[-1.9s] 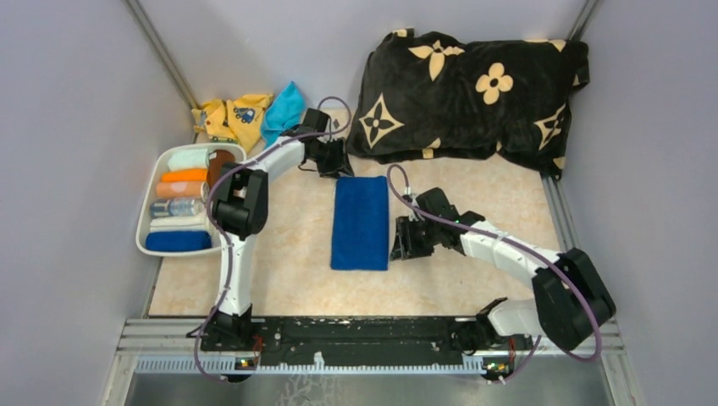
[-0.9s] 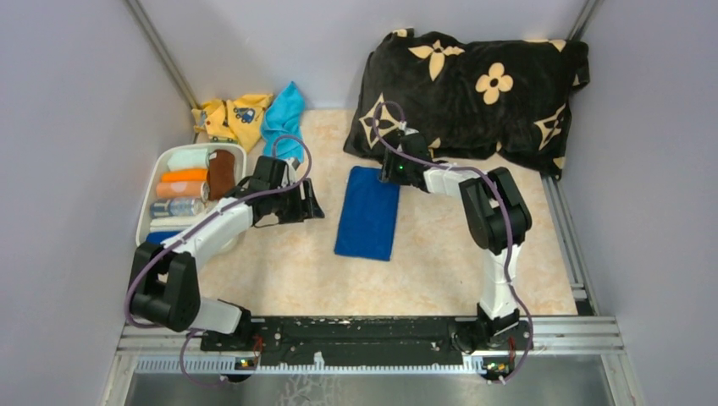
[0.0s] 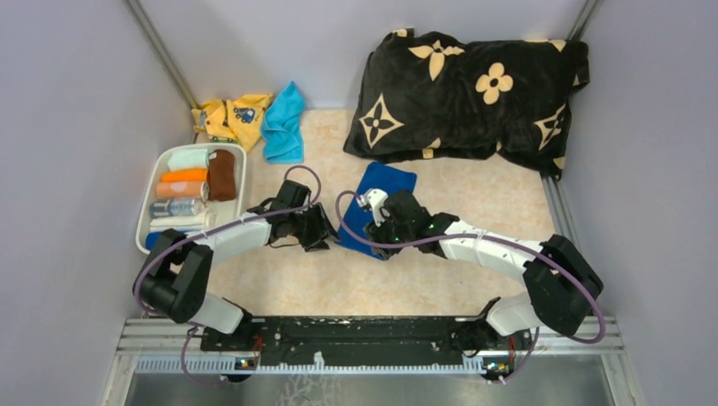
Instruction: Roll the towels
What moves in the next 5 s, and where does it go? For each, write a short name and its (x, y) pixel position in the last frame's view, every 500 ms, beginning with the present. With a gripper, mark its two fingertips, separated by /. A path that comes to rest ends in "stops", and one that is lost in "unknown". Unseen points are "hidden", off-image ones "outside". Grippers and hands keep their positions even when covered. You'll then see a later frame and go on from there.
robot's left gripper: (330, 246)/(341, 239) (336, 245)/(343, 240) (331, 239)/(334, 237) (307, 230)/(317, 223) (309, 245)/(321, 236) (322, 242)/(332, 234) (326, 237)/(327, 236) (311, 238)/(322, 232) (304, 249)/(319, 240) (320, 245)/(330, 238) (326, 241)/(334, 236)
robot's right gripper: (373, 250)/(382, 239) (376, 260)/(383, 249) (374, 255)/(375, 254) (361, 262)/(362, 261) (361, 260)/(361, 260) (361, 260)/(362, 260) (362, 261)/(362, 261) (363, 259)/(363, 259) (363, 258)/(364, 258) (363, 257)/(364, 258) (365, 246)/(370, 245)

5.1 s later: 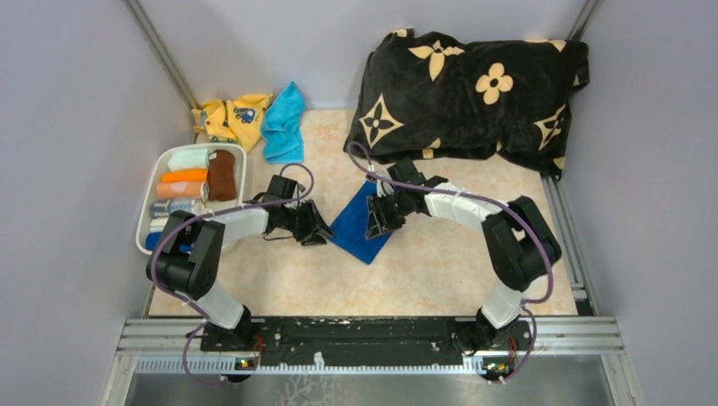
dark blue towel: (372, 218) (372, 218) (372, 218) (372, 217) (372, 217) (359, 231) stops
robot's left gripper: (327, 241)/(334, 235) (327, 241)/(334, 235) (327, 240)/(335, 235) (330, 238)/(337, 232) (323, 238)/(334, 230) (303, 240)/(319, 231) (312, 245)/(327, 235) (321, 243)/(330, 237) (321, 243)/(331, 237) (321, 243)/(331, 237) (310, 235)/(326, 226)
robot's right gripper: (366, 238)/(372, 236) (348, 255)/(353, 248) (356, 256)/(361, 248) (359, 253)/(365, 245) (358, 252)/(358, 251) (344, 258)/(345, 257) (349, 261)/(349, 261) (351, 251)/(356, 249) (343, 258)/(352, 246) (349, 260)/(355, 252) (352, 256)/(353, 255)

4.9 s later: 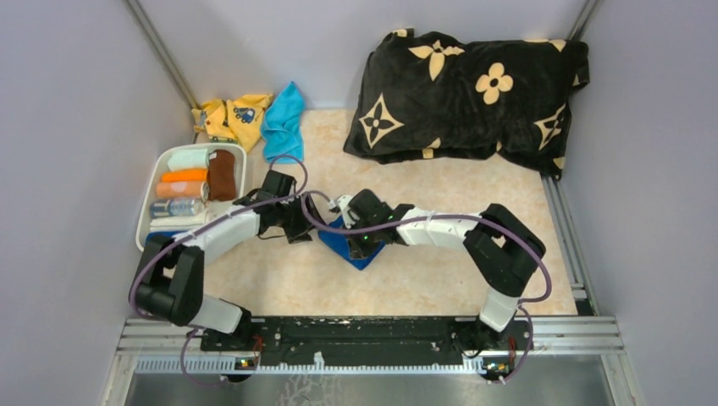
robot's left gripper: (312, 237)/(328, 228) (312, 242)/(328, 232) (327, 244)/(339, 236) (330, 243)/(341, 235) (330, 242)/(342, 234) (325, 240)/(340, 231) (307, 242)/(325, 232) (321, 244)/(335, 234) (329, 239)/(341, 231) (330, 239)/(343, 230) (323, 237)/(340, 226)
robot's right gripper: (352, 256)/(353, 255) (354, 258)/(355, 258) (357, 255)/(360, 256) (349, 256)/(362, 244) (352, 263)/(362, 249) (357, 254)/(358, 253) (349, 257)/(350, 257) (352, 255)/(353, 256) (355, 253)/(369, 244) (355, 260)/(365, 246) (359, 253)/(362, 250)

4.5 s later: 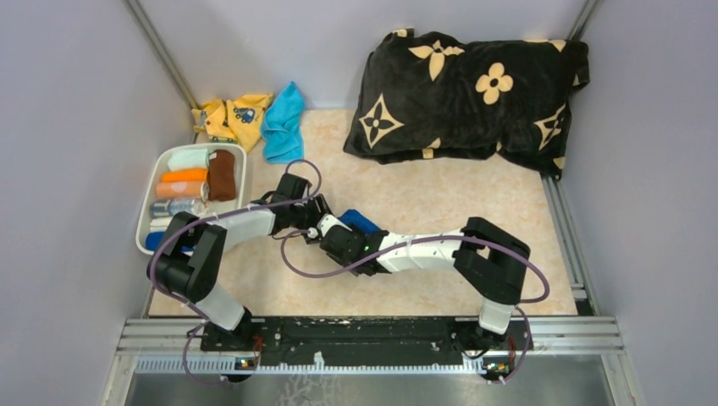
dark blue towel: (355, 239) (349, 242) (345, 246) (347, 246) (348, 246) (346, 245) (344, 242) (346, 242) (346, 237) (307, 207) (245, 182)
robot's left gripper: (330, 239)/(343, 230) (322, 236)/(339, 225) (317, 240)/(332, 229) (327, 243)/(337, 235) (326, 243)/(338, 235) (320, 241)/(336, 229) (322, 250)/(337, 235) (339, 248)/(350, 237) (350, 240)/(354, 237) (305, 202)/(311, 201) (230, 174)/(238, 173)
robot's right gripper: (355, 260)/(366, 246) (358, 253)/(361, 250) (347, 262)/(350, 261) (353, 252)/(364, 246) (347, 264)/(359, 246) (353, 258)/(356, 253) (345, 256)/(349, 253) (346, 255)/(349, 254) (348, 252)/(354, 252) (357, 243)/(372, 236) (365, 249)/(383, 238)

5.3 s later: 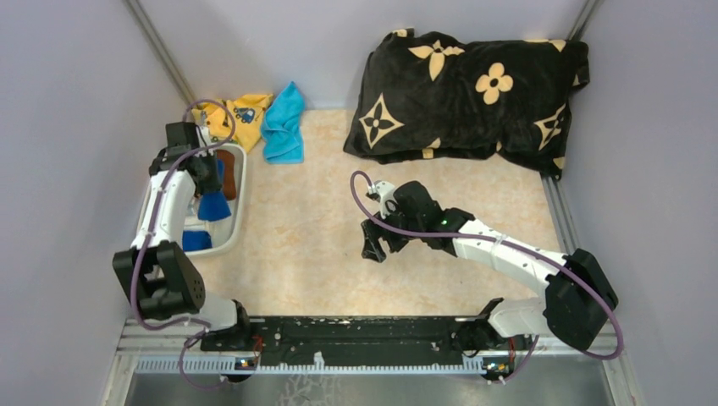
dark blue towel: (212, 191) (218, 209) (221, 220) (222, 220) (223, 219) (223, 219) hidden hidden (223, 219) stops
turquoise towel: (284, 124) (284, 124) (284, 124) (284, 124) (284, 124) (284, 124) (290, 133) (327, 171) (374, 215) stops
robot's left gripper: (210, 190)/(218, 189) (224, 216)/(231, 215) (223, 224)/(231, 223) (213, 223)/(235, 218) (218, 184)/(242, 175) (261, 156)/(282, 152) (273, 149)/(279, 148) (343, 209)/(345, 208) (356, 216)/(372, 214) (327, 202)/(344, 197) (324, 204)/(341, 199)
robot's right gripper: (363, 253)/(382, 237) (366, 253)/(385, 236) (367, 254)/(387, 237) (367, 254)/(387, 237) (383, 234)/(407, 221) (395, 220)/(425, 212) (392, 219)/(422, 214) (393, 217)/(424, 212) (399, 224)/(427, 219) (406, 231)/(419, 229) (405, 230)/(416, 229)

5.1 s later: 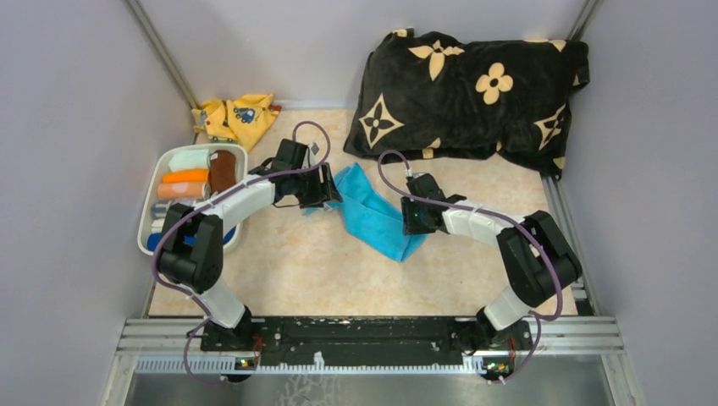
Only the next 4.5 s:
turquoise towel: (374, 215) (374, 215) (370, 208) (369, 211) (369, 210) (376, 158) (373, 206) (375, 214) (375, 214) (372, 207)
robot's left gripper: (324, 205)/(341, 200) (330, 213)/(345, 208) (324, 205)/(340, 198) (337, 187)/(351, 181) (357, 184)/(358, 183) (329, 114)/(329, 114) (291, 222)/(303, 214) (289, 211)/(305, 200) (299, 195)/(306, 191) (298, 143)/(298, 143)
robot's right gripper: (405, 230)/(416, 229) (399, 227)/(401, 227) (398, 217)/(399, 216) (407, 236)/(407, 236) (410, 234)/(410, 234) (433, 155)/(434, 154) (436, 202)/(436, 202) (436, 220)/(437, 219) (435, 218)/(436, 217) (445, 195)/(446, 194)

